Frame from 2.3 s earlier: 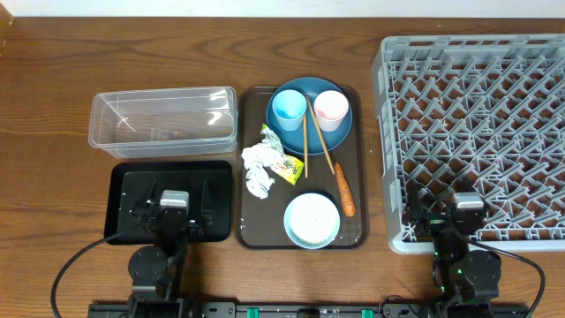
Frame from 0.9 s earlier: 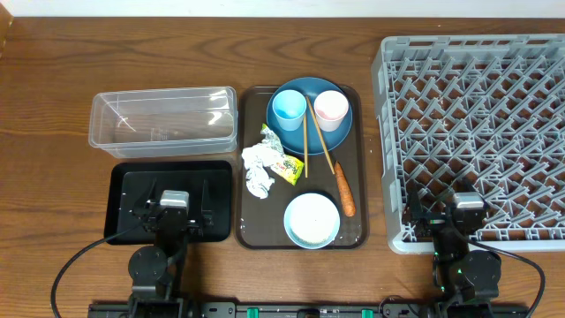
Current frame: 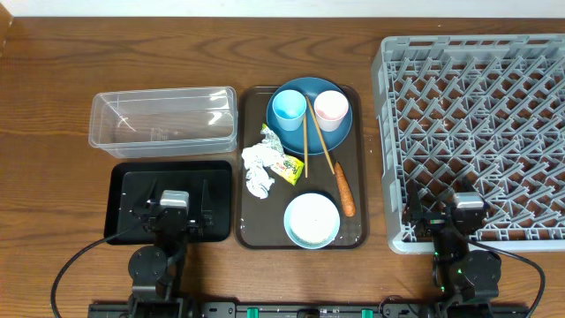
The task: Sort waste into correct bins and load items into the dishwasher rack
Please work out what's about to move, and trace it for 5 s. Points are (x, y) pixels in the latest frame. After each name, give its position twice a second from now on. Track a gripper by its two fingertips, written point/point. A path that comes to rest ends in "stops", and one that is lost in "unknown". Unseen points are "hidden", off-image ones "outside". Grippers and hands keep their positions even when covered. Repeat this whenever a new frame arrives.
left gripper: (154, 180)/(206, 180) (154, 180)/(206, 180) (154, 180)/(206, 180) (161, 180)/(212, 181) (172, 186)/(221, 199) (179, 205)/(215, 226) (221, 164)/(237, 185) (233, 161)/(249, 186) (244, 162)/(261, 186) (249, 177)/(272, 182) (252, 179)/(265, 181)

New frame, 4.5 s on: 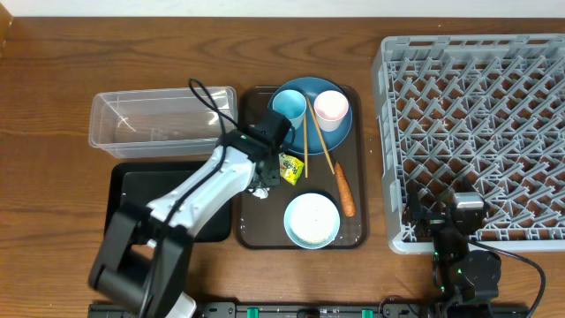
twisted white napkin: (259, 182) (257, 181) hidden hidden hidden hidden hidden hidden hidden (160, 135) (160, 135)
left gripper: (249, 177)/(272, 182) (252, 179)/(265, 181) (228, 166)/(237, 168) (187, 139)/(196, 142) (179, 135)/(189, 137) (167, 138)/(211, 145) (163, 137)/(214, 145) (165, 132)/(205, 137) (157, 130)/(197, 137) (192, 145)/(231, 152) (237, 157)/(272, 163)

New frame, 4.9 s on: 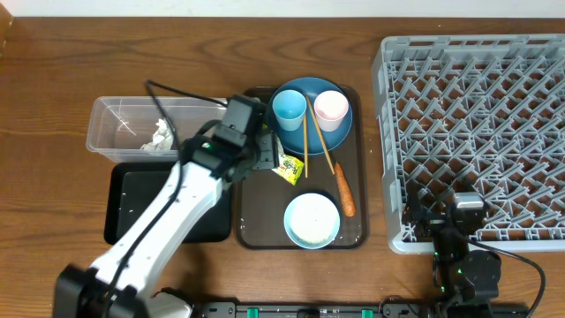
yellow-green foil wrapper: (280, 156) (279, 156) (277, 156) (273, 155) stops
left gripper: (236, 156)/(272, 163) (244, 158)/(273, 163) (249, 159)/(270, 162) (250, 158)/(262, 161) (217, 147)/(228, 150) (193, 138)/(207, 141) (181, 136)/(211, 142) (206, 146)/(240, 162) (237, 151)/(263, 173) (253, 151)/(273, 175) (260, 152)/(274, 176)

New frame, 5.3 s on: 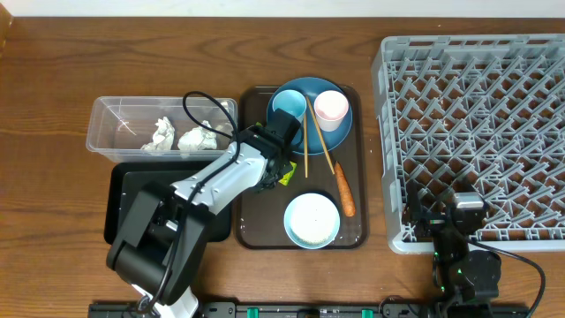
yellow-green foil wrapper: (272, 156) (272, 156) (271, 156) hidden hidden hidden hidden hidden hidden (176, 115) (182, 128)
left gripper: (266, 157)/(274, 172) (263, 155)/(275, 173) (261, 153)/(275, 175) (265, 153)/(281, 176) (271, 156)/(284, 174) (273, 160)/(281, 171) (272, 161)/(278, 169) (267, 159)/(273, 167) (229, 144)/(235, 152) (172, 122)/(181, 131) (167, 120)/(193, 144)

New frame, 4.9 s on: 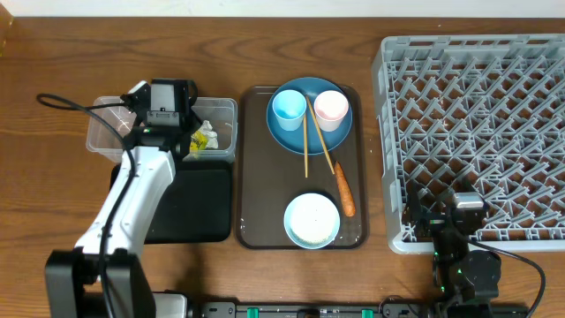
left gripper: (163, 119)/(189, 141) (188, 128)/(222, 160) (226, 157)/(251, 189) (260, 181)/(276, 213) (282, 194)/(302, 226) (322, 201)/(346, 227) (327, 199)/(354, 216) (333, 196)/(363, 206) (332, 196)/(360, 204) (330, 196)/(360, 204) (330, 199)/(364, 207)

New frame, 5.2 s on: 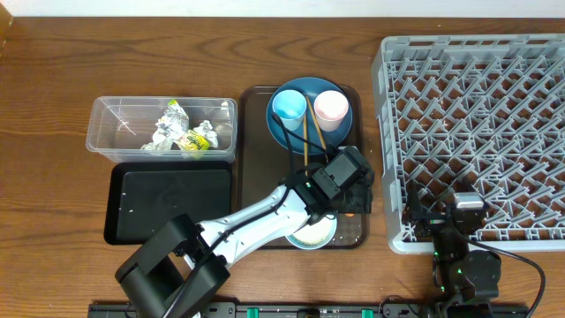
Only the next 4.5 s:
light blue bowl of rice: (309, 221) (303, 222) (289, 221) stops
left gripper: (330, 200)/(365, 208) (325, 210)/(361, 221) (317, 209)/(358, 214) (328, 202)/(359, 208) (333, 200)/(358, 205) (335, 200)/(355, 204) (337, 201)/(353, 203) (338, 201)/(352, 203) (324, 198)/(338, 200) (297, 193)/(311, 195)

